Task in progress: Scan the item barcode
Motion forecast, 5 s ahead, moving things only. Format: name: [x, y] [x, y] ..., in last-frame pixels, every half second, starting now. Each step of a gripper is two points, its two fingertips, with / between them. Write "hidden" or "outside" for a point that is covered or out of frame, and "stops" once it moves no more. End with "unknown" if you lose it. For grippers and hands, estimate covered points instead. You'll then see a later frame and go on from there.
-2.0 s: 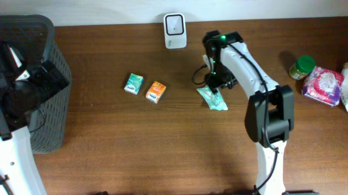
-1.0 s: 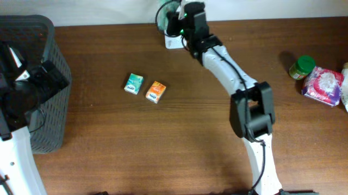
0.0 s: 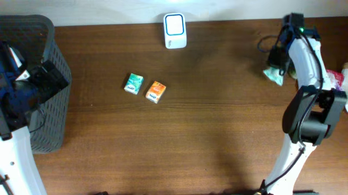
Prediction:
mint green wipes pouch: [274, 74] [295, 94] [295, 94] [295, 94] hidden hidden hidden [295, 94] stops
orange tissue pack: [156, 92] [156, 92] [156, 92] [156, 92] [164, 82] [177, 66] [190, 50] [191, 52] [180, 28] [201, 21] [244, 43]
robot's right gripper: [279, 66]/[280, 66] [269, 62]/[296, 67] [167, 73]/[189, 74] [173, 79]/[192, 86] [153, 92]/[162, 96] [164, 86]/[164, 86] [196, 47]/[196, 47] [196, 48]/[197, 48] [194, 31]/[194, 31] [183, 21]/[183, 21] [196, 21]/[196, 21]

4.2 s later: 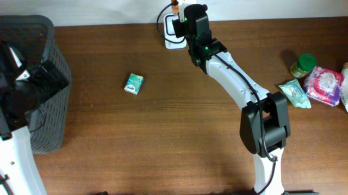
orange tissue pack: [175, 7] [218, 30] [261, 52] [285, 67] hidden hidden hidden hidden hidden hidden [284, 68]
teal tissue pack: [134, 83] [134, 83] [134, 83] [134, 83] [134, 83] [134, 83] [134, 83] [138, 85] [164, 89] [194, 90] [194, 90]
robot's left gripper: [29, 98]/[60, 75] [30, 98]/[60, 75] [30, 98]/[60, 75] [30, 98]/[60, 75] [30, 98]/[60, 75] [67, 82]/[96, 69] [104, 59]/[126, 59] [123, 80]/[136, 81] [168, 83]/[168, 83] [183, 80]/[199, 81] [102, 60]/[130, 57]
robot's right gripper: [181, 11]/[182, 11] [186, 26]/[186, 26] [244, 40]/[244, 40] [275, 62]/[301, 64] [208, 57]/[228, 59] [225, 56]/[248, 58] [225, 56]/[248, 58] [225, 56]/[248, 58] [225, 56]/[248, 58] [225, 56]/[248, 58] [219, 56]/[240, 60]

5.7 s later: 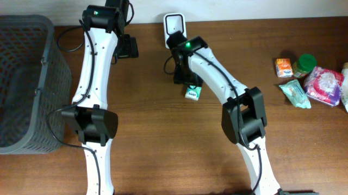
teal tissue pack: [194, 90] [193, 93] [187, 78] [185, 72] [194, 85] [197, 93] [190, 89] [174, 94] [162, 97] hidden hidden
robot's right gripper: [182, 83]/[195, 84] [192, 89]/[192, 89] [187, 80]/[190, 80] [174, 59]/[188, 62] [198, 86]/[201, 86] [192, 92]/[201, 93] [188, 85]/[188, 85] [176, 100]/[176, 100] [156, 96]/[169, 92] [148, 95]/[158, 91] [161, 98]/[161, 98]

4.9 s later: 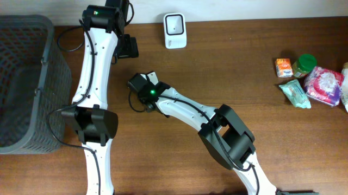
teal tissue pack: hidden [189, 84] [189, 84] hidden hidden [185, 81] [185, 84] [184, 89] [183, 94] [186, 85] [190, 72]
robot's right gripper: [159, 98]/[159, 98] [196, 82]/[196, 82] [207, 86]/[213, 89] [180, 86]/[195, 84] [180, 84]/[192, 81] [189, 78]/[189, 78] [175, 93]/[175, 94] [185, 89]/[203, 88] [182, 98]/[192, 94] [174, 80]/[175, 80] [200, 59]/[200, 60]

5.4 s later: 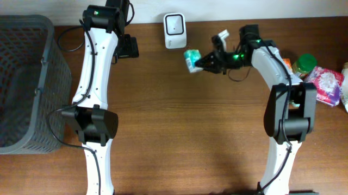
teal tissue pack: [193, 61] [178, 21] hidden hidden hidden [276, 82] stops
robot's right gripper: [196, 66]/[196, 66] [184, 25]/[184, 25] [181, 24]/[181, 24] [206, 18]/[206, 18] [291, 68]/[305, 68] [295, 47]/[330, 53] [267, 122]/[299, 128] [259, 124]/[290, 127] [241, 132]/[270, 125] [237, 129]/[265, 120] [237, 120]/[265, 112]

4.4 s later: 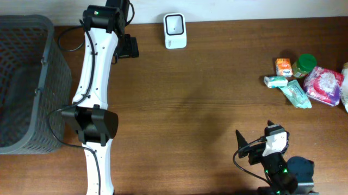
robot's left gripper: [102, 58]/[130, 55] [102, 58]/[130, 55] [102, 58]/[130, 55] [102, 58]/[130, 55] [102, 59]/[130, 56] [117, 58]/[143, 56] [120, 52]/[149, 53] [105, 89]/[137, 94] [93, 95]/[127, 99] [88, 118]/[121, 120] [77, 117]/[110, 117]
robot's right gripper: [238, 129]/[266, 121] [238, 121]/[266, 113] [243, 118]/[271, 114] [246, 117]/[275, 115] stops

